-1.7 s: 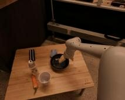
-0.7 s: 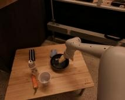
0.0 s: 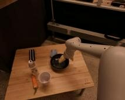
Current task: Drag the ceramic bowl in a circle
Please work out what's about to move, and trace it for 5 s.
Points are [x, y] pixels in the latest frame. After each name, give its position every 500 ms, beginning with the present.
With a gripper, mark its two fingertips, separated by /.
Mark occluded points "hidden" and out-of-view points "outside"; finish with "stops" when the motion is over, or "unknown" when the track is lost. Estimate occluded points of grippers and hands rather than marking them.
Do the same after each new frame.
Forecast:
black ceramic bowl: [60, 62] [60, 62] [60, 62] [60, 62] [59, 62] [56, 63] [53, 60] [56, 58] [63, 60] [65, 64] [62, 69]
small blue sponge: [54, 53] [54, 53] [54, 53] [54, 53] [54, 53] [54, 53] [55, 51] [57, 49] stops
robot's right gripper: [59, 61]/[71, 59] [60, 59]/[71, 57] [62, 56]/[72, 55] [62, 59]/[71, 58] [63, 60]/[67, 59] [62, 59]/[62, 59] [57, 55]/[58, 54] [63, 54]/[63, 54] [72, 56]/[72, 56] [75, 63]/[76, 63] [72, 68]/[73, 68]

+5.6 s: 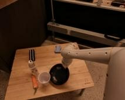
black ceramic bowl: [59, 74] [55, 69] [58, 64] [63, 66] [67, 69] [71, 72] [67, 77] [60, 79] [55, 76] [53, 69] [57, 66]
translucent plastic cup: [44, 78] [42, 80] [41, 80] [41, 80] [41, 80] [41, 80] [41, 80] [41, 80] [40, 80] [38, 80] [38, 80]
robot's right gripper: [62, 65]/[63, 65] [58, 61]/[59, 60] [64, 58]/[64, 57] [72, 58]/[72, 58] [77, 61]/[78, 61] [78, 66]/[78, 66] [72, 70]/[72, 69] [63, 69]/[63, 69] [58, 66]/[59, 65] [57, 60]/[57, 59] [63, 57]/[63, 56]

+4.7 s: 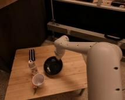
black ceramic bowl: [53, 66] [60, 66] [68, 66] [70, 70] [68, 77] [62, 82] [54, 80] [52, 72] [56, 64] [64, 63] [71, 65]
translucent plastic cup: [38, 80] [38, 80] [38, 80] [38, 80] [38, 80] [38, 80] [38, 80] [35, 81] stops
orange carrot: [35, 83] [35, 83] [35, 83] [35, 83] [35, 83] [35, 83] [34, 84] [32, 84] stops
robot's right gripper: [58, 58]/[59, 58] [66, 57]/[67, 57] [75, 60]/[75, 59] [77, 64]/[78, 64] [75, 70]/[76, 70] [65, 73]/[66, 72] [56, 69]/[57, 68] [57, 61]/[57, 60] [62, 56]/[63, 56] [71, 58]/[72, 57] [79, 61]/[80, 60]

